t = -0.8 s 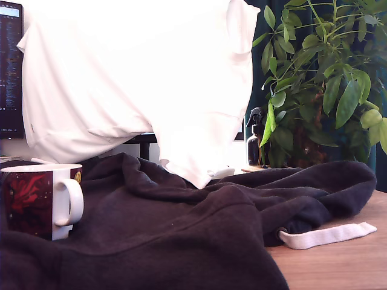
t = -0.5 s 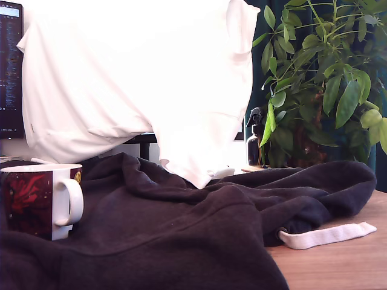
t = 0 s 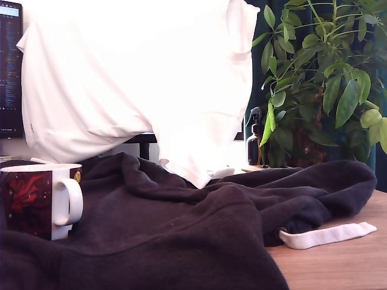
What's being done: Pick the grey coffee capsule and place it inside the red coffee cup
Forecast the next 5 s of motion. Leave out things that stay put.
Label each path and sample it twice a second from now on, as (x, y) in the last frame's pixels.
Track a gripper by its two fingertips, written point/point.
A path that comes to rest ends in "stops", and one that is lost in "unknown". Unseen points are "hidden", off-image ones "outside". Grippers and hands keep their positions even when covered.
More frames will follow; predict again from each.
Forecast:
gripper: outside outside outside outside outside outside outside/(12, 148) outside/(10, 116) outside outside (32, 115)/(40, 108)

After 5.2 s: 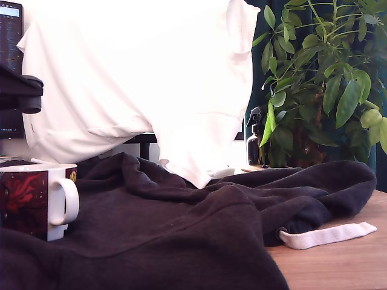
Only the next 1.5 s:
grey coffee capsule: (30, 95) (27, 121) hidden hidden
gripper: (36, 99)/(44, 91) (33, 126)/(43, 119) (34, 142)/(55, 135) (15, 114)/(42, 110)

